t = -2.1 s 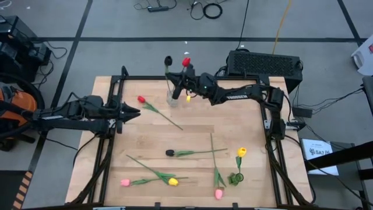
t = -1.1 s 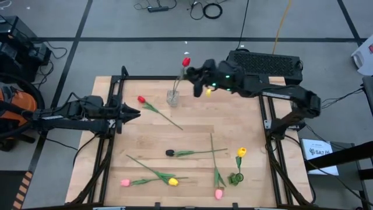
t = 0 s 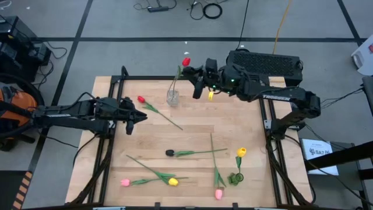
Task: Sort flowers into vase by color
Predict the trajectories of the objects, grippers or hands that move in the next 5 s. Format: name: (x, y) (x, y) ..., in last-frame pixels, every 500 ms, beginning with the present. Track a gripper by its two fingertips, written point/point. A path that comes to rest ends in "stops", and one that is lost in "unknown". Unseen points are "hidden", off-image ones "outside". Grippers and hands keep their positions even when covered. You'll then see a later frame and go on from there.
black tulip: (180, 76) (175, 81) (171, 86) stops
red tulip: (181, 72) (178, 72) (170, 72) (152, 75) stops
clear glass vase: (173, 98) (172, 98) (170, 97) (165, 95) stops
robot's left gripper: (147, 115)/(147, 118) (146, 116)/(146, 119) (146, 116)/(146, 119) (146, 116)/(146, 119) (147, 118)/(147, 120) (160, 137)/(160, 140) (158, 165)/(158, 168) (157, 172)/(156, 175) (157, 171)/(156, 175) (159, 168)/(159, 171) (161, 167)/(160, 170)
robot's right gripper: (182, 72)/(183, 70) (181, 73)/(183, 71) (171, 85)/(173, 83) (172, 87)/(177, 82) (202, 92)/(207, 89) (236, 107)/(243, 102) (244, 115)/(250, 108) (252, 114)/(257, 109) stops

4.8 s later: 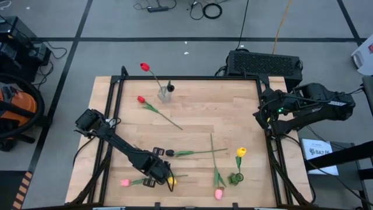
red tulip: (152, 75) (152, 75) (152, 75) (152, 74) (153, 71) (160, 68) (169, 70) stops
yellow tulip: (160, 169) (160, 168) (174, 154) (184, 145) (196, 144) (219, 159) (234, 166) (236, 168) (235, 170) (235, 175) (235, 174)
pink tulip: (146, 180) (146, 180) (151, 174) stops
robot's left gripper: (160, 166)/(159, 170) (161, 168)/(160, 170) (175, 156)/(175, 156) (186, 144)/(186, 144) (199, 146)/(199, 146) (221, 163)/(221, 163) (236, 169)/(236, 169) (238, 170)/(238, 172) (238, 169)/(238, 176) (229, 163)/(230, 171) (197, 152)/(200, 159)
robot's right gripper: (253, 115)/(257, 109) (253, 115)/(257, 109) (253, 115)/(257, 109) (253, 113)/(257, 107) (252, 111)/(258, 105) (252, 110)/(258, 105) (252, 112)/(258, 107) (253, 114)/(258, 109) (253, 114)/(258, 108) (242, 114)/(246, 107) (211, 126)/(213, 118)

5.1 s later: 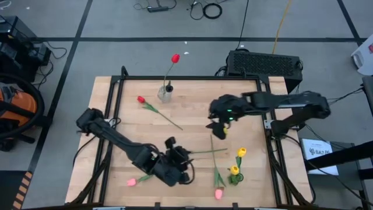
black tulip: (188, 152) (188, 152) (188, 152) (188, 152) (188, 148) (181, 124) (179, 86) (181, 55) (177, 56) (170, 65) (169, 71)
robot's left gripper: (191, 151)/(194, 158) (165, 149)/(166, 151) (153, 143)/(153, 145) (153, 142)/(153, 144) (153, 139)/(153, 141) (152, 132)/(152, 134) (150, 123)/(150, 125) (147, 116)/(147, 118) (144, 111)/(145, 113) stops
robot's right gripper: (206, 127)/(207, 119) (183, 130)/(184, 122) (183, 149)/(182, 141) (184, 155)/(184, 147) (183, 152)/(183, 152) (178, 126)/(178, 126) (177, 85)/(177, 85) (177, 56)/(177, 56) (174, 55)/(174, 55) (170, 61)/(170, 61) (167, 70)/(167, 69)

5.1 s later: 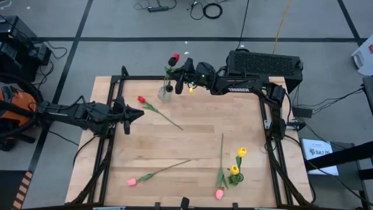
robot's left gripper: (144, 112)/(145, 113) (144, 112)/(145, 114) (144, 115)/(145, 116) (148, 111)/(148, 113) (160, 119)/(161, 120) (170, 123)/(171, 124) (170, 140)/(171, 140) (158, 163)/(160, 164) (153, 165)/(155, 166) (154, 165)/(158, 170) (147, 173)/(149, 177)
robot's right gripper: (167, 72)/(168, 70) (165, 79)/(167, 74) (178, 79)/(181, 74) (209, 84)/(215, 80) (230, 87)/(235, 82) (237, 101)/(241, 99) (235, 107)/(238, 103) stops

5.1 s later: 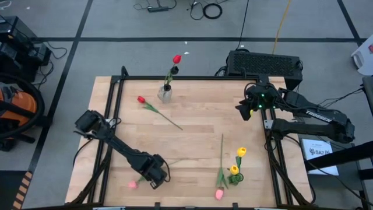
pink tulip: (151, 175) (170, 147) (187, 128) (204, 110) (204, 110) (204, 108) (224, 95) (250, 80) (258, 79) (264, 105) (268, 141)
robot's left gripper: (149, 174)/(149, 176) (170, 150)/(171, 150) (201, 103)/(201, 103) (206, 108)/(206, 108) (206, 109)/(206, 109) (206, 108)/(207, 108) (203, 106)/(204, 106) (173, 92)/(173, 96) (158, 103)/(158, 108) (157, 108)/(158, 112) (159, 105)/(160, 110)
robot's right gripper: (235, 107)/(238, 103) (233, 103)/(235, 97) (232, 98)/(232, 90) (216, 106)/(214, 101) (205, 107)/(204, 105) (204, 104)/(204, 104) (218, 94)/(218, 94) (249, 80)/(249, 80) (245, 88)/(245, 88) (262, 109)/(262, 109) (263, 155)/(263, 155)

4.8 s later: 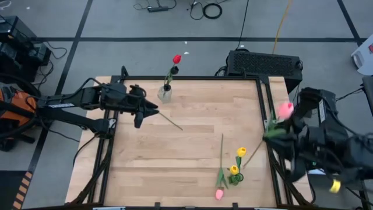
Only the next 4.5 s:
pink tulip: (272, 128) (262, 160) (255, 155) (249, 156) (246, 161) (243, 164) stops
robot's right gripper: (264, 137)/(264, 137) (256, 163)/(256, 163) (251, 159)/(251, 159) (246, 158)/(246, 158) (243, 166)/(244, 164) (247, 175)/(248, 169) (257, 149)/(258, 146) (267, 99)/(266, 97) (279, 82)/(279, 77) (259, 81)/(262, 76)

